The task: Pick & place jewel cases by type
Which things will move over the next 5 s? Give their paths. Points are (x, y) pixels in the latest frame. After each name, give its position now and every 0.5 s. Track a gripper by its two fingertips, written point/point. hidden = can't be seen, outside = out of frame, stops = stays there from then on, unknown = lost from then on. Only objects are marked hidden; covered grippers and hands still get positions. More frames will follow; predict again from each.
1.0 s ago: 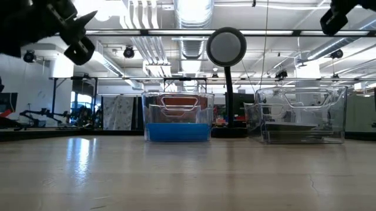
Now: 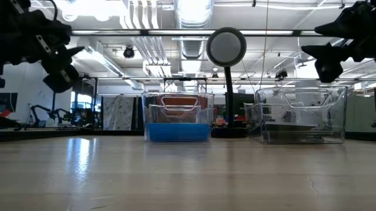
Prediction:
robot's right gripper: (313, 33)/(302, 48) (313, 33)/(302, 48) (313, 33)/(302, 48) (313, 33)/(302, 48) (309, 39)/(299, 47) (298, 47)/(293, 51) (298, 49)/(291, 55) stops

